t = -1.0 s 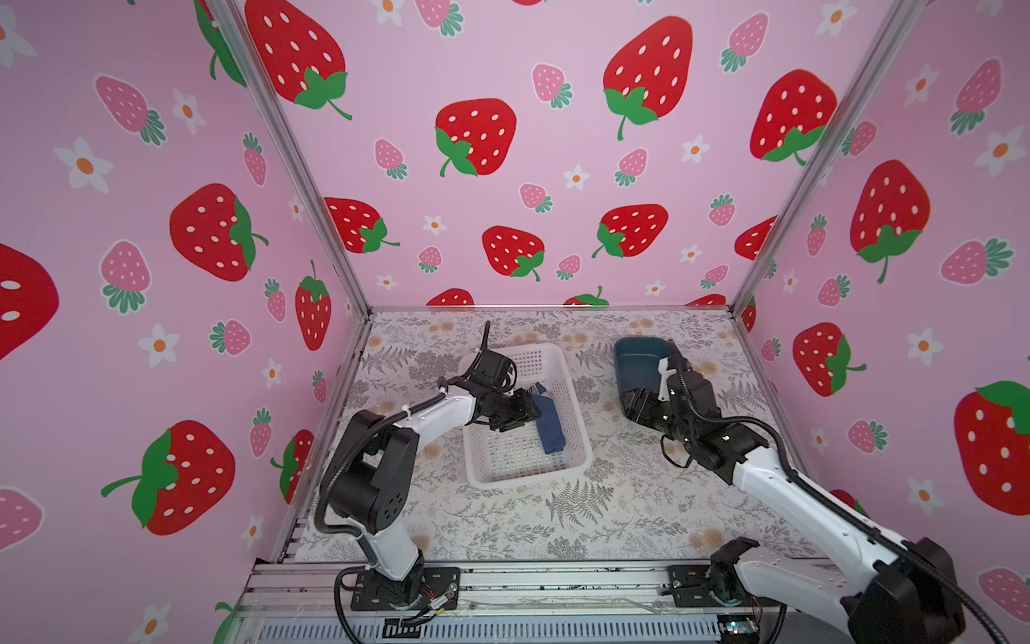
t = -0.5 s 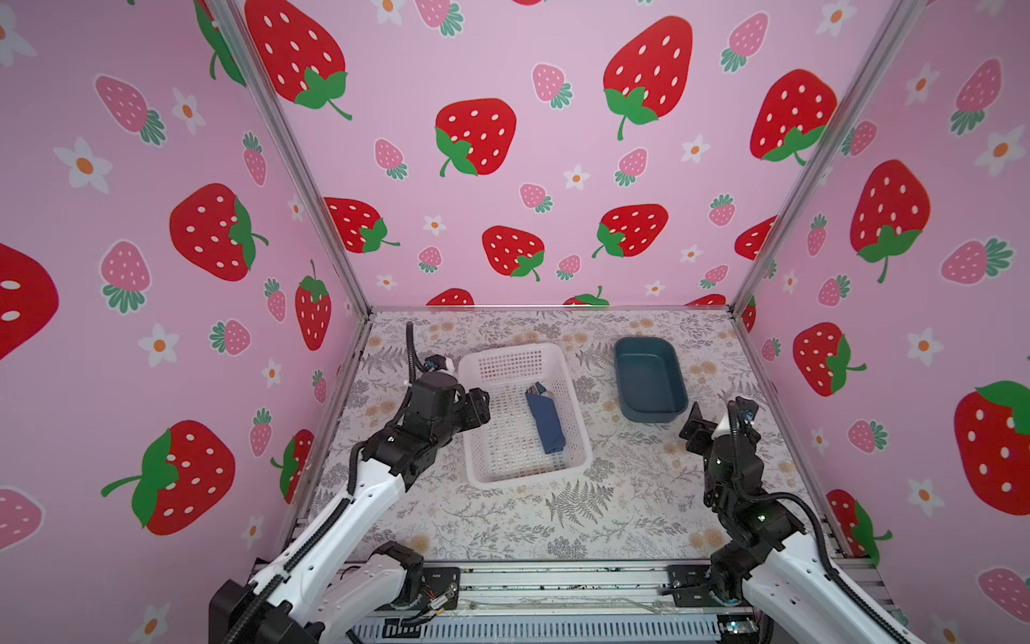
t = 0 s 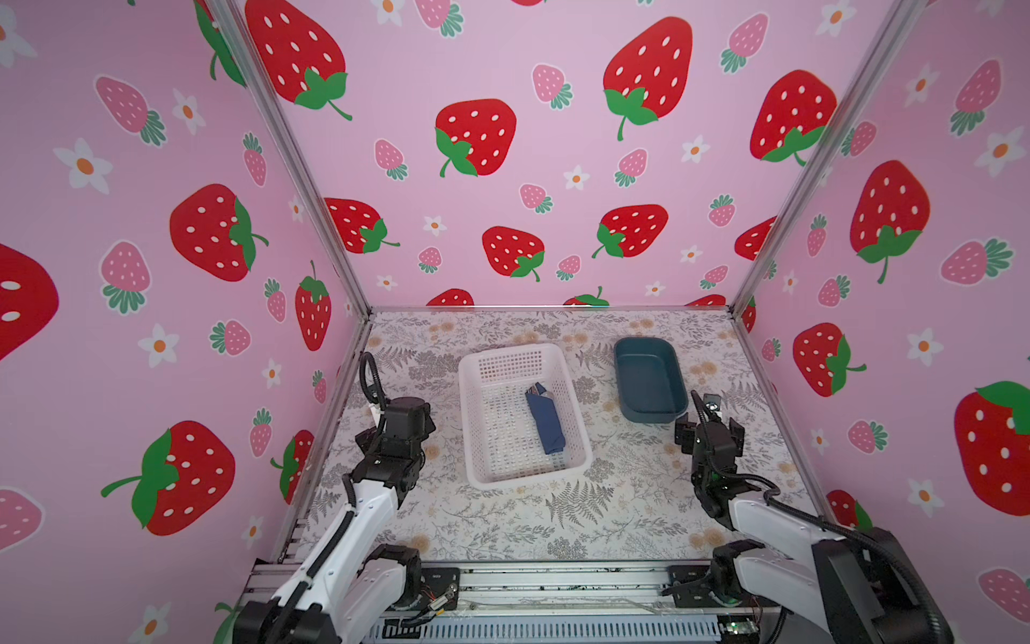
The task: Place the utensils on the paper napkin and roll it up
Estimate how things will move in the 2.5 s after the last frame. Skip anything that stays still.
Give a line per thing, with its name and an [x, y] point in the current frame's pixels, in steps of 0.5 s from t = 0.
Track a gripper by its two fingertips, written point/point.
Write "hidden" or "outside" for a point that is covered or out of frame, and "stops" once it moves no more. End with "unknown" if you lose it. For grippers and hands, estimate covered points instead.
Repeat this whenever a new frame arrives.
left gripper: [430, 431]/[427, 414] [438, 426]/[435, 410] [443, 418]/[436, 397] stops
right gripper: [678, 438]/[682, 419] [679, 428]/[684, 412] [675, 428]/[680, 413] [677, 417]/[684, 402] stops

